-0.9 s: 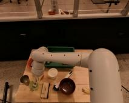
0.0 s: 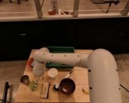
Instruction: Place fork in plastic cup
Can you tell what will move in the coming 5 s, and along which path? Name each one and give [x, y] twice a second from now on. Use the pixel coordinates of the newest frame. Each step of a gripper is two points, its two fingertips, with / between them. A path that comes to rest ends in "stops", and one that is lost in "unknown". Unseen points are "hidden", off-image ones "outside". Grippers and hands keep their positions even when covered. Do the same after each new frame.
metal fork: [36, 84] [34, 85] [33, 86] [32, 86] [32, 86] [32, 87] [34, 89] stops
robot's right gripper: [38, 84]/[35, 83] [36, 84]/[35, 84] [34, 85]/[33, 85] [32, 85]/[31, 85] [35, 86]/[28, 84] [39, 87]/[24, 83] stops

